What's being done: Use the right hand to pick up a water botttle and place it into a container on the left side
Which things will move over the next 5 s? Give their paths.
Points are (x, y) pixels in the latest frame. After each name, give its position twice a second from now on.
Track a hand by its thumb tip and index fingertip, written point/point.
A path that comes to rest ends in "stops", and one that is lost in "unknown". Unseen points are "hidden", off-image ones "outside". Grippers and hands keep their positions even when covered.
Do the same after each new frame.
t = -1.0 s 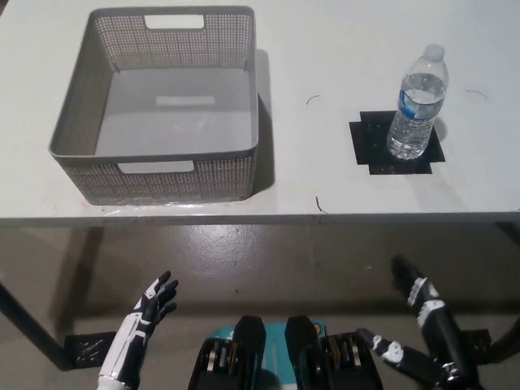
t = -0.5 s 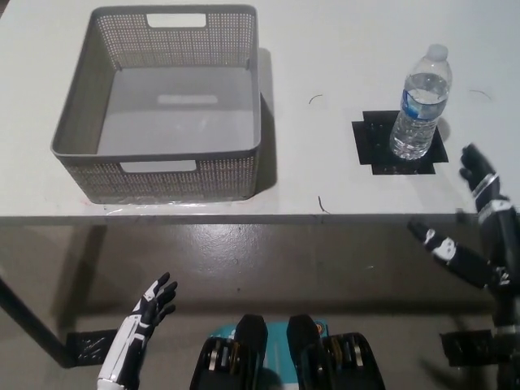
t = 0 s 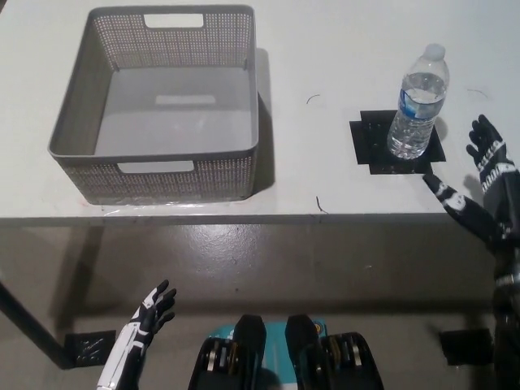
clear plastic water bottle with blue label: (418, 106) (418, 106) (405, 95) (398, 90) (394, 87) (401, 84) (407, 96) (414, 100) (407, 97) (393, 92) (372, 69)
left robot hand: (153, 308)/(167, 281) (153, 308)/(167, 281) (150, 311)/(168, 283) (150, 312)/(168, 283) (149, 313)/(167, 283) (145, 315)/(165, 285) (145, 316)/(165, 286) (143, 317)/(164, 287) (142, 317)/(163, 288) stops
right robot hand: (425, 176)/(482, 116) (416, 138)/(461, 92) (396, 120)/(435, 80) (391, 113)/(426, 76) (387, 110)/(422, 74) (397, 106)/(430, 73) (406, 105)/(439, 74) (412, 109)/(444, 79) (400, 93)/(432, 71) (387, 66)/(417, 58) (372, 44)/(399, 39)

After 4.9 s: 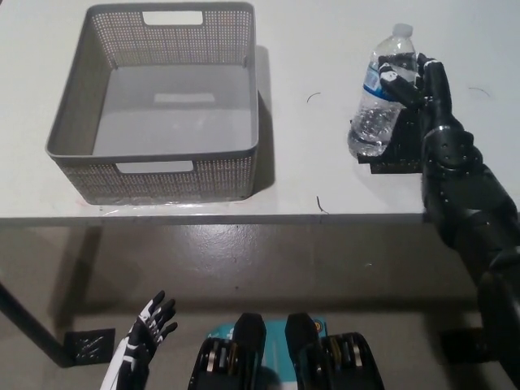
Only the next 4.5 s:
clear plastic water bottle with blue label: (383, 93) (329, 18) (181, 34) (116, 60) (140, 65) (198, 86) (208, 88) stops
left robot hand: (141, 320)/(162, 292) (142, 320)/(163, 293) (146, 321)/(168, 295) (152, 320)/(175, 293) (157, 314)/(182, 288) (165, 315)/(191, 291) (167, 315)/(193, 291) (167, 317)/(193, 293) (161, 313)/(186, 288) (146, 305)/(170, 281)
right robot hand: (382, 63)/(406, 56) (327, 3)/(359, 0) (156, 3)/(192, 0) (71, 25)/(100, 0) (100, 32)/(132, 0) (105, 55)/(153, 0) (113, 4)/(181, 0) (173, 51)/(242, 0) (299, 229)/(347, 160) (366, 302)/(402, 239)

